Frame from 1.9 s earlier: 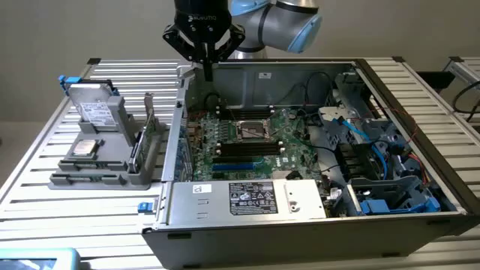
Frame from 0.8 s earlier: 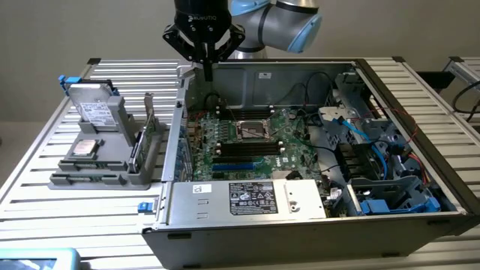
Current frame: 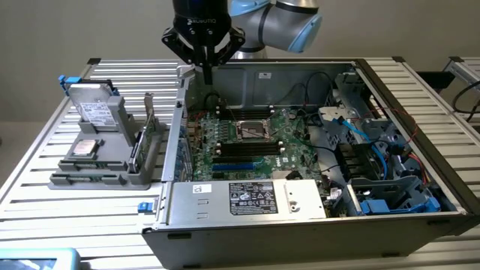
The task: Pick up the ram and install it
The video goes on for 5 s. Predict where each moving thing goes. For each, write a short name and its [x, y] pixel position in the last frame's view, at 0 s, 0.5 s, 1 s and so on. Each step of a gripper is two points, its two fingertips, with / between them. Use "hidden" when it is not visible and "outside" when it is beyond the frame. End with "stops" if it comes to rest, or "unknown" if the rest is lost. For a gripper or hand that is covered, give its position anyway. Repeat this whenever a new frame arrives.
gripper: [209, 82]/[209, 82] [205, 84]/[205, 84] [194, 86]/[194, 86] [181, 88]/[181, 88] [170, 91]/[170, 91] [162, 96]/[162, 96] [151, 101]/[151, 101] [139, 105]/[138, 105] [127, 109]/[127, 109] [115, 113]/[115, 113] [104, 118]/[104, 118]

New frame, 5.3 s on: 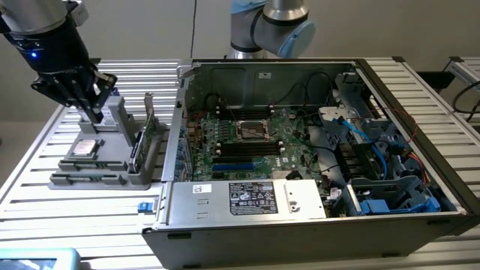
gripper: [98, 120]/[97, 120] [88, 125]/[87, 125] [80, 129]/[80, 129] [78, 132]/[78, 132] stops

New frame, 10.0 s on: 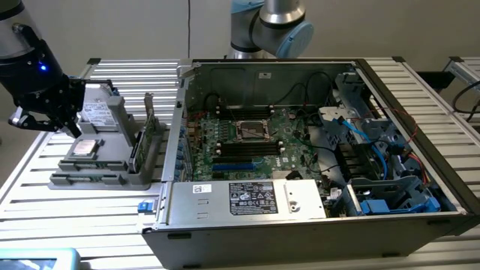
gripper: [75, 135]/[75, 135] [75, 135]/[75, 135] [75, 135]/[75, 136] [75, 136]/[75, 136] [75, 136]/[74, 136] [75, 136]/[74, 136] [76, 134]/[73, 138] [77, 131]/[72, 142] stops

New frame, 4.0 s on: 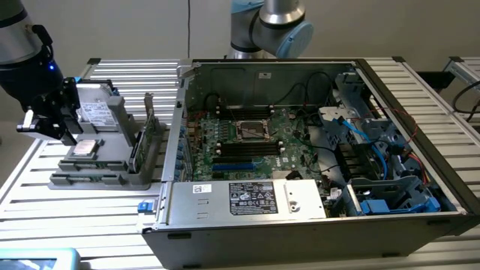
gripper: [77, 133]/[71, 144] [78, 135]/[72, 146] [78, 135]/[72, 146] [78, 136]/[72, 146] [79, 139]/[73, 150] [81, 142]/[75, 153] [82, 147]/[76, 158] [82, 151]/[76, 162] [83, 153]/[77, 164] [85, 156]/[79, 167] [88, 158]/[82, 169]

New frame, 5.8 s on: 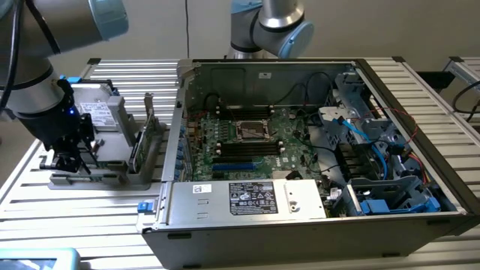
green RAM stick: [87, 178] [87, 178] [87, 178] [87, 178] [87, 178] [87, 178] [85, 175] [82, 169] [77, 163] [72, 157] [69, 151]
gripper: [91, 163]/[86, 173] [93, 165]/[87, 176] [94, 168]/[88, 178] [95, 169]/[90, 180] [96, 170]/[90, 181] [96, 172]/[92, 181] [93, 175]/[93, 176] [88, 169]/[88, 170] [83, 163]/[83, 164] [78, 156]/[77, 157] [76, 150]/[75, 151]

